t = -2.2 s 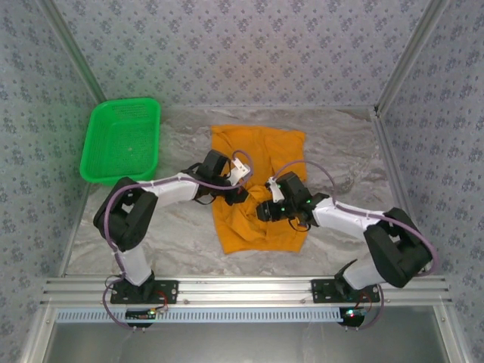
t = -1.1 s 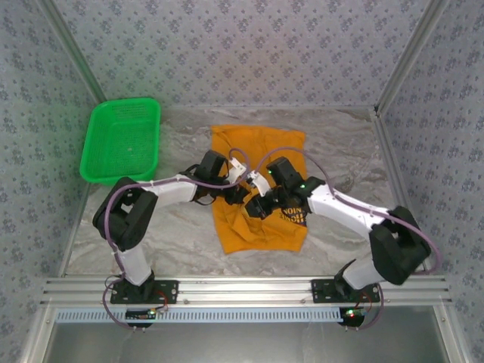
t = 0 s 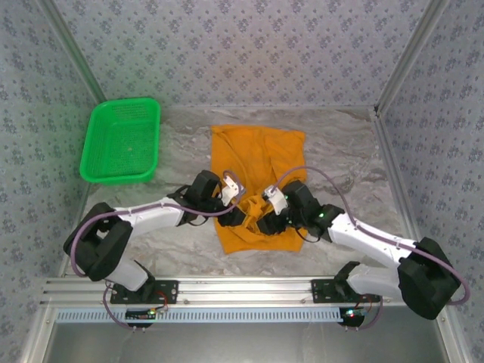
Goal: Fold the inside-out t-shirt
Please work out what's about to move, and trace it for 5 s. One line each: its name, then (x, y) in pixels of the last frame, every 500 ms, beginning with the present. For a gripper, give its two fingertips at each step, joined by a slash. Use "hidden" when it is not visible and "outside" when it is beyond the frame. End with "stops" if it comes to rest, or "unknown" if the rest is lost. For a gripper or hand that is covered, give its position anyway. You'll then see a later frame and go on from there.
robot's left gripper: (241, 211)/(247, 217) (241, 218)/(247, 227) (252, 211)/(252, 211) (250, 219)/(250, 219) (251, 217)/(251, 217) (249, 211)/(249, 211) (246, 196)/(250, 197) (234, 212)/(240, 213) (234, 233)/(241, 238) (237, 216)/(248, 229) (229, 215)/(232, 218)
robot's right gripper: (257, 223)/(266, 216) (255, 222)/(255, 222) (288, 193)/(288, 193) (276, 207)/(283, 200) (259, 229)/(260, 218) (257, 220)/(257, 219) (240, 227)/(240, 226) (250, 244)/(247, 233) (257, 232)/(259, 221) (243, 197)/(243, 197) (251, 200)/(256, 194)

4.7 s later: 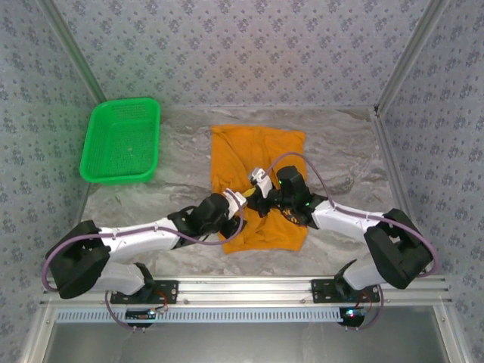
robot's left gripper: (234, 211)/(244, 220) (226, 211)/(232, 216) (227, 209)/(241, 219) (232, 212)/(233, 212) (223, 202)/(223, 202) (224, 213)/(224, 213) (226, 212)/(226, 212) (227, 212)/(227, 212) (229, 214)/(229, 214) (253, 166)/(253, 166) (256, 171)/(256, 171)
robot's right gripper: (242, 198)/(242, 197) (252, 211)/(256, 203) (244, 219)/(249, 212) (241, 231)/(244, 220) (242, 234)/(242, 234) (249, 247)/(246, 236) (236, 243)/(233, 235) (229, 261)/(229, 261) (228, 260)/(227, 259) (271, 200)/(271, 200) (258, 213)/(258, 212)

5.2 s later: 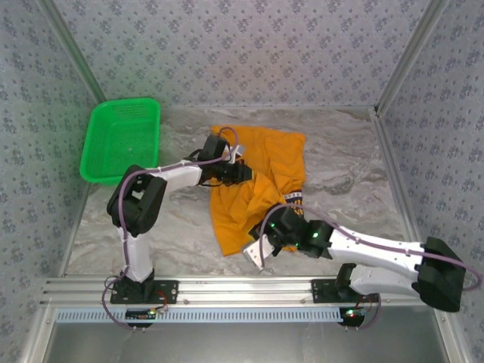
robot's left gripper: (254, 178)/(254, 178) (225, 195)/(232, 191) (239, 192)/(247, 190) (238, 192)/(238, 192) (246, 198)/(252, 204) (245, 186)/(250, 193) (250, 189)/(250, 189) (232, 192)/(237, 199) (248, 185)/(252, 193) (245, 191)/(245, 191) (234, 201)/(234, 201)
robot's right gripper: (250, 235)/(250, 235) (245, 244)/(242, 237) (256, 185)/(264, 177) (268, 202)/(271, 202) (281, 205)/(281, 205) (275, 200)/(284, 200) (270, 199)/(277, 198) (282, 203)/(287, 204) (271, 191)/(280, 191) (272, 198)/(275, 198) (280, 204)/(283, 204)

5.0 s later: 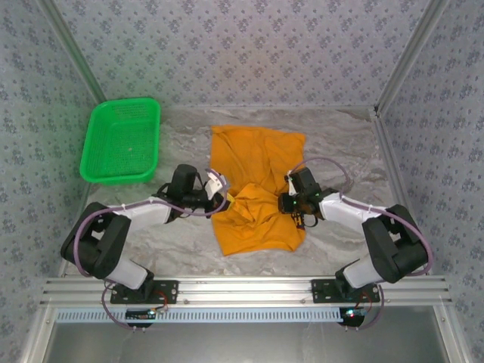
robot's left gripper: (234, 201)/(234, 201) (233, 202)/(233, 202) (232, 201)/(232, 201) (234, 195)/(236, 201) (230, 198)/(233, 207) (234, 202)/(234, 204) (227, 203)/(229, 211) (230, 203)/(233, 217) (231, 207)/(231, 207) (214, 194)/(214, 194) (203, 180)/(203, 180)
robot's right gripper: (280, 204)/(284, 204) (243, 214)/(252, 207) (263, 193)/(263, 193) (241, 203)/(241, 203) (242, 211)/(242, 211) (243, 211)/(244, 210) (245, 213)/(248, 209) (244, 211)/(244, 211) (245, 211)/(245, 210) (252, 205)/(254, 204) (276, 208)/(279, 207)

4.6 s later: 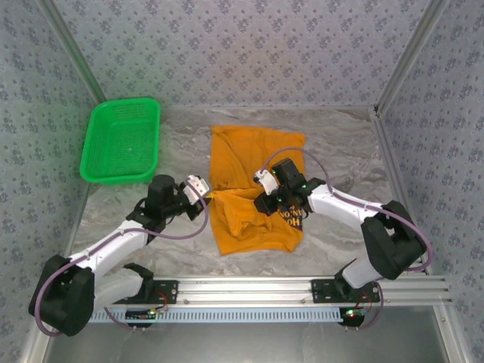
orange t-shirt: (256, 189) (252, 188) (248, 187) (248, 187) (248, 183) (248, 173) (247, 164) (245, 154) (258, 144) (258, 113) (257, 83)
robot's left gripper: (213, 194)/(213, 194) (204, 175)/(204, 175) (201, 174)/(214, 175) (267, 238)/(263, 257) (280, 242)/(280, 242) (278, 172)/(278, 172) (281, 164)/(281, 164) (252, 136)/(252, 136) (212, 92)/(212, 92) (212, 83)/(212, 83) (218, 33)/(218, 33)
robot's right gripper: (254, 206)/(256, 204) (277, 210)/(280, 208) (288, 184)/(307, 186) (303, 195)/(321, 206) (313, 199)/(327, 211) (285, 212)/(302, 219) (250, 229)/(267, 227) (267, 199)/(267, 199) (303, 127)/(304, 127) (319, 91)/(319, 91) (321, 29)/(321, 29)

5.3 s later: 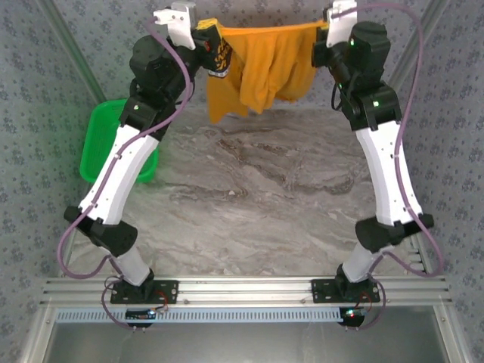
orange t-shirt: (257, 65) (256, 138) (256, 153) (256, 153) (248, 154) (248, 159) (249, 165) (249, 174) stops
robot's left gripper: (212, 22)/(212, 22) (194, 183)/(205, 180) (205, 165)/(217, 162) (207, 175)/(220, 172) (200, 174)/(213, 170) (212, 190)/(225, 189) (239, 210)/(248, 214) (240, 232)/(249, 242) (238, 187)/(250, 190) (247, 192)/(259, 193) (254, 196)/(255, 196)
robot's right gripper: (327, 25)/(328, 25) (299, 195)/(310, 190) (274, 179)/(292, 176) (260, 187)/(267, 186) (224, 212)/(228, 209) (249, 208)/(260, 203) (280, 221)/(281, 221) (305, 223)/(306, 223) (260, 202)/(271, 200) (270, 188)/(271, 188) (281, 203)/(284, 204)

